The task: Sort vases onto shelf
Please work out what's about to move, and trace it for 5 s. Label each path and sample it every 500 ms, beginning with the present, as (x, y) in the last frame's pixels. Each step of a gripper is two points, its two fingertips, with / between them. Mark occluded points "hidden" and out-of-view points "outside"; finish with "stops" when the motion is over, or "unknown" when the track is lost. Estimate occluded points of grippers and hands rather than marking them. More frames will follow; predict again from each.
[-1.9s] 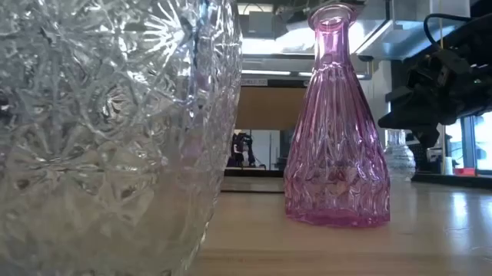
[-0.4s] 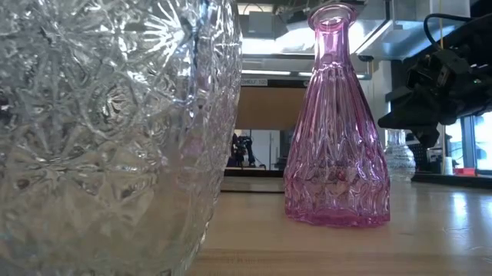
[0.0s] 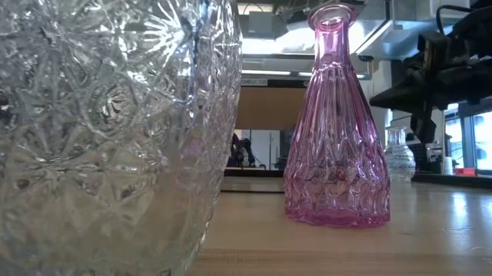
right gripper: (369, 101)/(371, 103) (375, 46)/(382, 45) outside outside outside outside outside outside (361, 60)/(368, 61) (379, 82)/(386, 82) (387, 91)/(396, 90)

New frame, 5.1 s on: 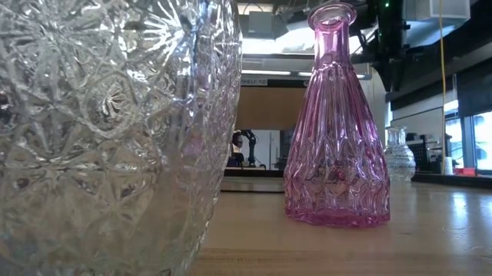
small clear glass vase: (397, 155) (397, 155) (397, 155) (397, 154) (391, 155) (388, 155) (391, 155) (406, 149) (383, 116) (353, 85) (301, 72)
right gripper: (388, 92)/(397, 91) (397, 115)/(408, 113) (399, 125)/(410, 124) (401, 130)/(413, 132) (392, 134)/(403, 136) (390, 135)/(399, 136) (394, 134)/(404, 136) (398, 125)/(405, 128) (385, 92)/(390, 95) (364, 62)/(368, 65) (315, 52)/(320, 54)

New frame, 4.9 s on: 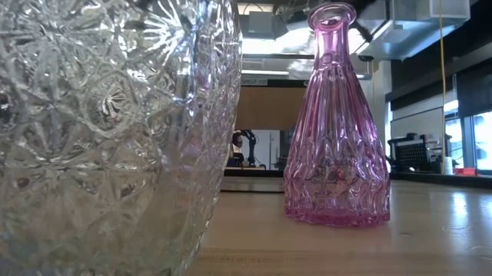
small clear glass vase: (306, 71) (279, 77) (281, 83) (281, 91) (277, 93) (273, 94) stops
right gripper: (322, 51)/(327, 54) (286, 52)/(291, 54) (286, 62)/(291, 64) (284, 72)/(289, 75) (278, 75)/(283, 79) (274, 75)/(279, 79) (273, 75)/(278, 78) (272, 74)/(278, 78) (273, 69)/(281, 73) (278, 54)/(288, 62) (290, 66)/(300, 70)

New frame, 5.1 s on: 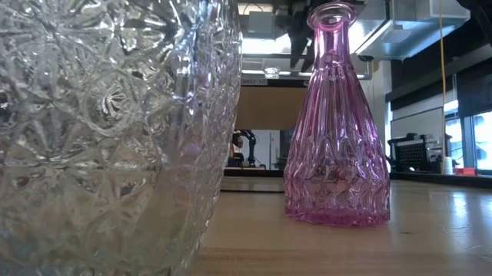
right gripper: (292, 68)/(302, 72) (283, 81)/(297, 83) (283, 81)/(297, 83) (279, 82)/(292, 84) (278, 82)/(291, 84) (278, 83)/(291, 84) (280, 83)/(292, 84) (284, 83)/(296, 84) (292, 80)/(304, 81) (308, 72)/(320, 74) (321, 66)/(332, 68)

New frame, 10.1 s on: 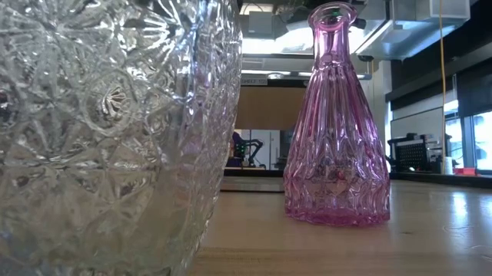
right gripper: (324, 67)/(335, 69) (324, 67)/(335, 69) (324, 67)/(335, 69) (294, 60)/(305, 66) (264, 53)/(275, 63) (234, 45)/(245, 60) (239, 49)/(249, 63) (243, 52)/(252, 66) (244, 60)/(255, 73) (243, 71)/(257, 82) (242, 77)/(258, 87)

